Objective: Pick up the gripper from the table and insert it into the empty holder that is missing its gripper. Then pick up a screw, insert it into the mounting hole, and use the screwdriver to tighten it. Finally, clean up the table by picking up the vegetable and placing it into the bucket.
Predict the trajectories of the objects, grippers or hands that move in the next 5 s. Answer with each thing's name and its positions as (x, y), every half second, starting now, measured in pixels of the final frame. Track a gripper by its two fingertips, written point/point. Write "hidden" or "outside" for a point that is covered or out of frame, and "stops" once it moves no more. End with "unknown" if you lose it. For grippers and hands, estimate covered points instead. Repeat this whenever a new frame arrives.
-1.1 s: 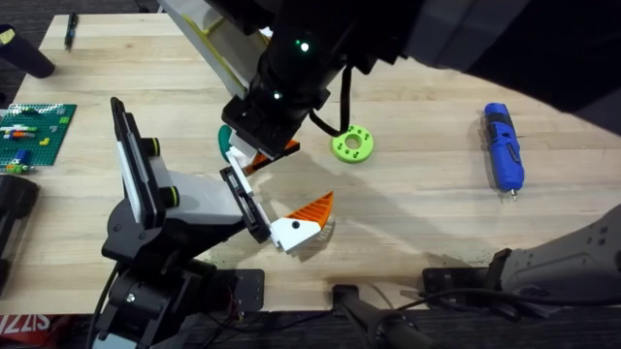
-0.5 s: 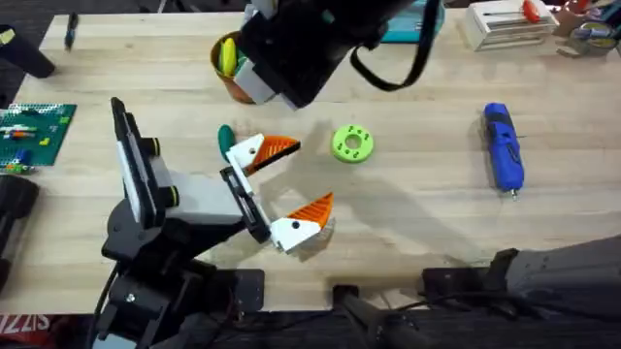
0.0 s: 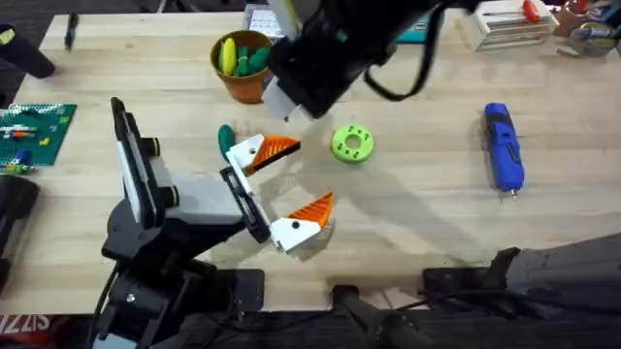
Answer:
small black screw: (286, 118) (258, 141) hidden hidden hidden hidden hidden hidden hidden hidden hidden
robot's right gripper: (281, 103)/(281, 103) (252, 125)/(252, 125) (244, 139)/(244, 139) (249, 134)/(249, 134) (246, 138)/(246, 138) (246, 137)/(246, 137) (247, 139)/(247, 139) (249, 142)/(249, 142) (248, 145)/(248, 145) (248, 148)/(248, 148) (241, 149)/(276, 104)

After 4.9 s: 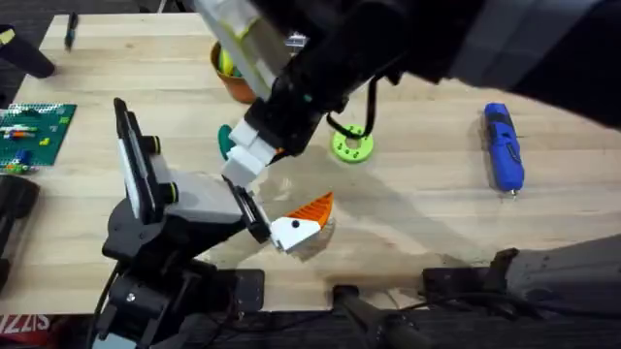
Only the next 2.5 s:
robot's right gripper: (237, 163)/(269, 120) (289, 87)/(333, 46) (310, 82)/(355, 46) (320, 100)/(363, 65) (320, 117)/(359, 79) (321, 121)/(358, 80)

